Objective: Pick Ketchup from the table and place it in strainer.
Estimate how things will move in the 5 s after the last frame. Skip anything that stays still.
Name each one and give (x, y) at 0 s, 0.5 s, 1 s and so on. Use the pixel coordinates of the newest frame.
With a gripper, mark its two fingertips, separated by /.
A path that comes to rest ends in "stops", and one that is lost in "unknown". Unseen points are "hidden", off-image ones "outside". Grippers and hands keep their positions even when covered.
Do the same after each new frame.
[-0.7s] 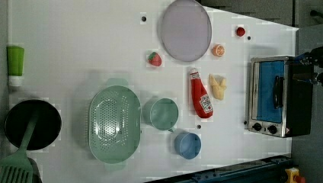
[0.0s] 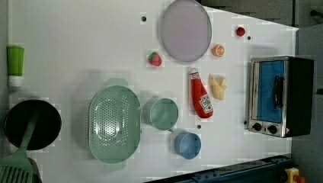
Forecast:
red ketchup bottle: (201, 95) (201, 95) (201, 95) (201, 95) (201, 95) (198, 95) (206, 94) (222, 90) (226, 84) (173, 107) (127, 125)
robot gripper: (316, 91)/(318, 93) (280, 94)/(281, 95) (243, 96)/(245, 97) (217, 99)/(219, 99) (197, 102)/(201, 102) (190, 107)/(195, 106) (196, 106)/(201, 105) (211, 103)/(215, 102) (211, 100)/(215, 99) (158, 123)/(164, 121) (112, 141)/(119, 138)

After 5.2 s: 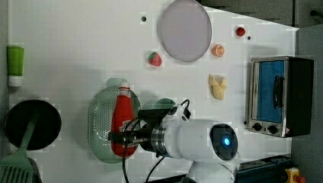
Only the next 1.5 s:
red ketchup bottle: (123, 121) (114, 123) (111, 123) (111, 123)
robot gripper: (108, 136)/(115, 134) (114, 127)/(120, 126) (159, 101)/(164, 100) (193, 82)/(197, 82)

